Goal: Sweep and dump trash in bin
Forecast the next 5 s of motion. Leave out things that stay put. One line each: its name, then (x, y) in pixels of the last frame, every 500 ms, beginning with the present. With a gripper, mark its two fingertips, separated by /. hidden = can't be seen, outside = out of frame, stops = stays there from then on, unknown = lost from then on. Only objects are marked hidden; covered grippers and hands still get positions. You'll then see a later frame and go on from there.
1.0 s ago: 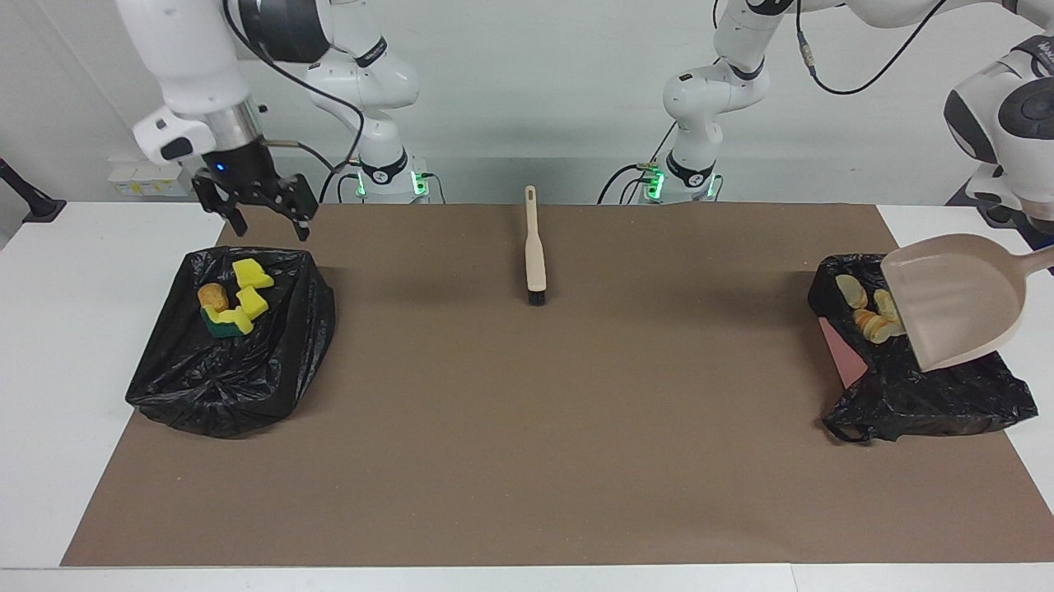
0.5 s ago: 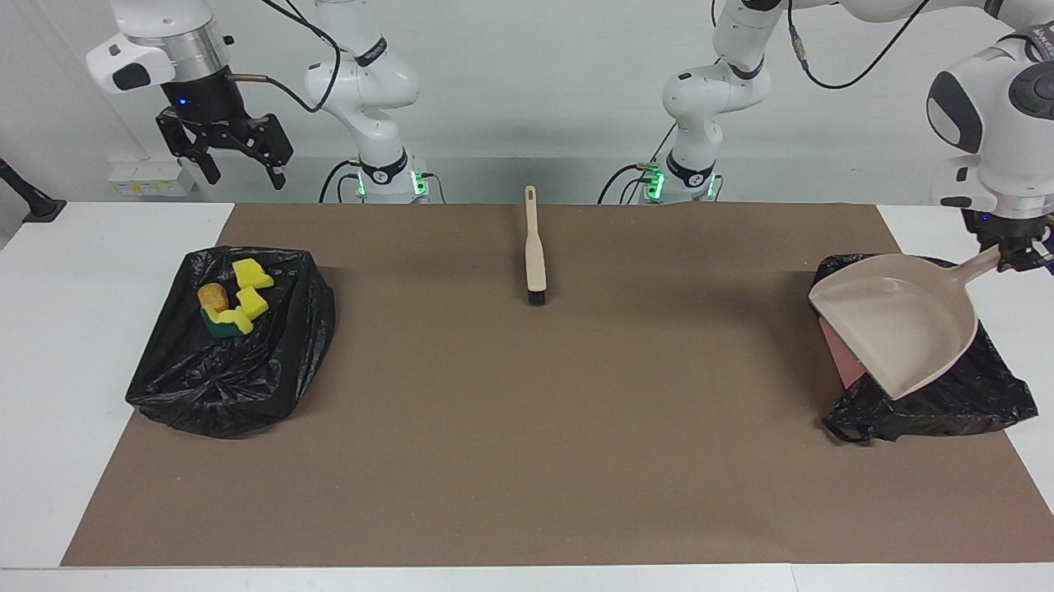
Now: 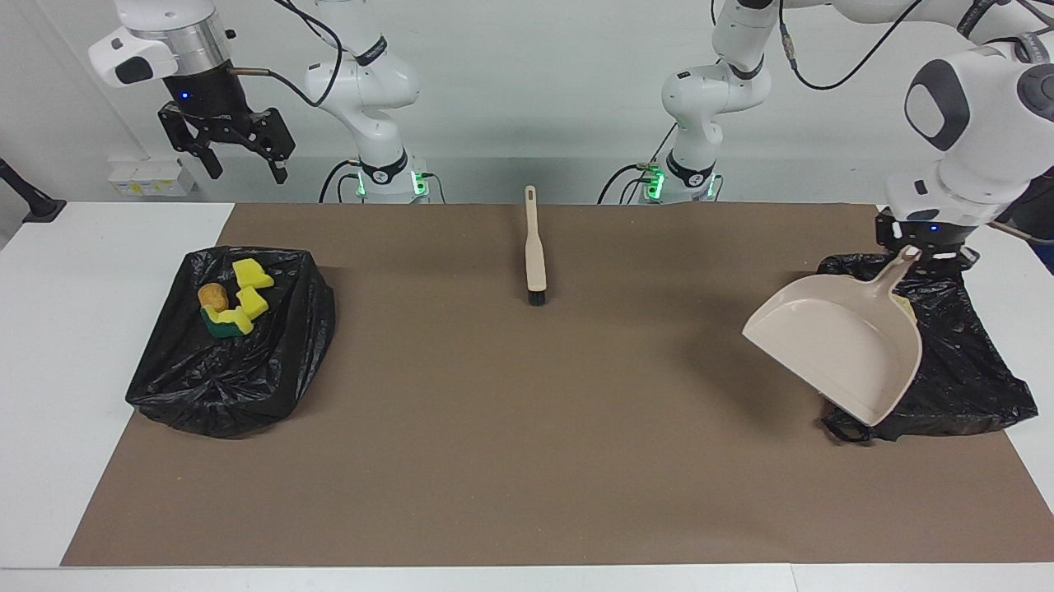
beige dustpan: (842, 339) (746, 345) (660, 353) (589, 373) (561, 389) (555, 393) stops
robot's left gripper: (890, 263)/(907, 273) (769, 262)/(786, 268) (670, 270)/(687, 274) (589, 297)/(605, 300) (556, 318)/(572, 320) (539, 326)/(557, 326) (563, 326)/(610, 323) (666, 319)/(718, 318) (767, 297)/(823, 301) (790, 243)/(848, 247) (811, 228)/(869, 233)

